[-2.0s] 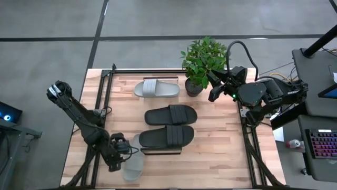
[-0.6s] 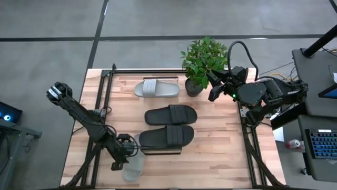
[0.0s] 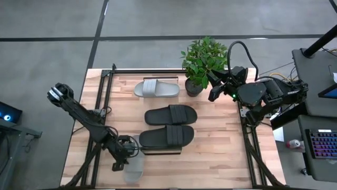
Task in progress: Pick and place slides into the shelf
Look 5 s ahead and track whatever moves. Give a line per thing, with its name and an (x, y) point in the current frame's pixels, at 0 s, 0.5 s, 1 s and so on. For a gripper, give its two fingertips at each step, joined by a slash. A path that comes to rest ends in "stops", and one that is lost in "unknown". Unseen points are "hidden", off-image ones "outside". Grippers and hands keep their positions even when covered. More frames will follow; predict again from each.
light grey slide: (134, 159) (133, 159) (123, 158) (120, 150) (116, 141) (121, 141) (128, 131) (137, 122) (147, 117) (154, 115) (156, 113)
robot's left gripper: (129, 159)/(128, 165) (128, 165)/(127, 170) (121, 169)/(121, 169) (113, 160)/(113, 160) (115, 153)/(115, 153) (122, 155)/(122, 155) (126, 147)/(126, 147) (133, 135)/(133, 135) (143, 133)/(143, 133) (147, 128)/(147, 128) (148, 124)/(148, 124)
robot's right gripper: (207, 74)/(211, 71) (207, 74)/(211, 71) (207, 74)/(212, 71) (206, 76)/(210, 73) (206, 75)/(210, 73) (201, 83)/(205, 79) (192, 93)/(196, 87) (177, 96)/(180, 92) (170, 96)/(172, 91) (166, 97)/(169, 92) (160, 97)/(162, 92)

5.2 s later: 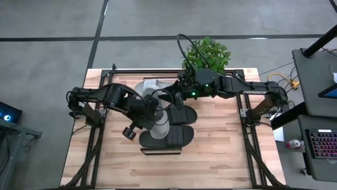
light grey slide: (156, 112) (159, 113) (159, 112) (159, 111) (159, 109) (159, 106) (161, 96) (164, 79) (167, 62) (167, 58) (168, 56)
robot's left gripper: (149, 125)/(149, 125) (153, 125)/(153, 125) (153, 125)/(153, 125) (152, 125)/(152, 125) (153, 121)/(152, 123) (151, 107)/(147, 118) (139, 79)/(142, 91) (135, 70)/(140, 81) (139, 68)/(146, 76) (143, 70)/(148, 79) (142, 71)/(147, 80)
robot's right gripper: (159, 96)/(161, 90) (156, 96)/(158, 91) (153, 97)/(155, 92) (154, 93)/(155, 92) (154, 92)/(155, 91) (157, 86)/(157, 85) (158, 75)/(159, 74) (165, 62)/(165, 61) (176, 49)/(176, 47) (180, 44)/(180, 42) (182, 42)/(183, 40)

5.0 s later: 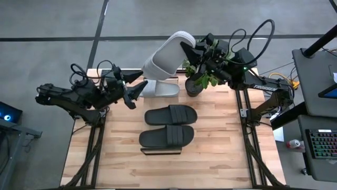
light grey slide: (168, 56) (167, 59) (167, 59) (166, 60) (167, 59) (158, 52) (148, 46) (142, 61) (154, 79) (162, 87) (165, 92)
robot's left gripper: (142, 71)/(147, 80) (147, 76)/(149, 85) (148, 75)/(151, 86) (150, 75)/(152, 86) (149, 72)/(151, 79) (154, 72)/(154, 72) (135, 63)/(135, 63) (126, 71)/(126, 71) (141, 84)/(141, 84) (149, 92)/(149, 92) (155, 97)/(155, 97)
robot's right gripper: (182, 42)/(183, 40) (182, 43)/(183, 42) (183, 44)/(183, 42) (181, 46)/(181, 45) (180, 48)/(180, 47) (178, 51)/(178, 49) (181, 52)/(182, 46) (195, 47)/(197, 41) (201, 47)/(203, 41) stops

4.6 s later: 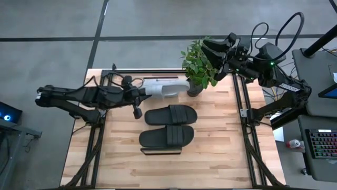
light grey slide: (164, 88) (166, 93) (162, 93) (159, 99) (158, 104) stops
robot's left gripper: (150, 93)/(150, 93) (155, 97)/(155, 97) (150, 95)/(150, 95) (146, 99)/(146, 99) (145, 103)/(145, 103) (146, 99)/(146, 99) (148, 98)/(148, 98) (150, 103)/(150, 103) (149, 102)/(149, 102) (148, 103)/(148, 103) (146, 102)/(148, 104)

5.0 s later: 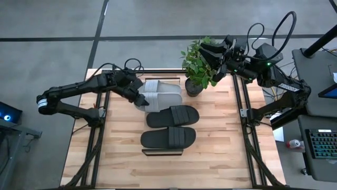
robot's left gripper: (146, 102)/(148, 104) (141, 103)/(146, 107) (139, 99)/(143, 103) (133, 78)/(136, 83) (129, 76)/(133, 80) (131, 73)/(136, 78) (130, 73)/(135, 78) (127, 71)/(132, 77) (123, 70)/(128, 77) (118, 69)/(122, 76) (118, 69)/(122, 76)
robot's right gripper: (199, 49)/(200, 45) (198, 49)/(200, 45) (198, 50)/(199, 46) (181, 73)/(182, 69) (178, 92)/(178, 88) (185, 101)/(186, 99) (196, 106)/(197, 105) (193, 111)/(197, 111) (186, 115)/(191, 115) (184, 117)/(190, 117) (185, 118)/(190, 118)

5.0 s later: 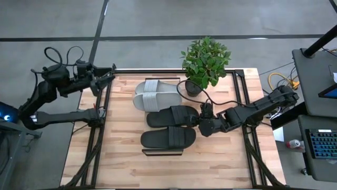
black slide: (173, 117) (173, 117) (172, 118) (171, 119) (170, 121) (169, 123) stops
black slide: (168, 138) (168, 138) (167, 139) (165, 140) (164, 143) (163, 145) stops
robot's left gripper: (118, 69)/(122, 76) (117, 69)/(121, 76) (118, 69)/(121, 76) (118, 69)/(121, 76) (118, 69)/(122, 76) (118, 69)/(122, 76) (118, 69)/(122, 76) (118, 69)/(122, 76) (118, 69)/(122, 76) (118, 69)/(122, 76) (126, 93)/(127, 97)
robot's right gripper: (185, 118)/(190, 118) (181, 119)/(186, 119) (182, 120)/(184, 121) (183, 123)/(183, 123) (182, 124)/(182, 124) (181, 129)/(181, 129) (181, 131)/(181, 131) (179, 131)/(183, 132) (178, 129)/(183, 130) (179, 128)/(184, 129) (182, 112)/(186, 112)

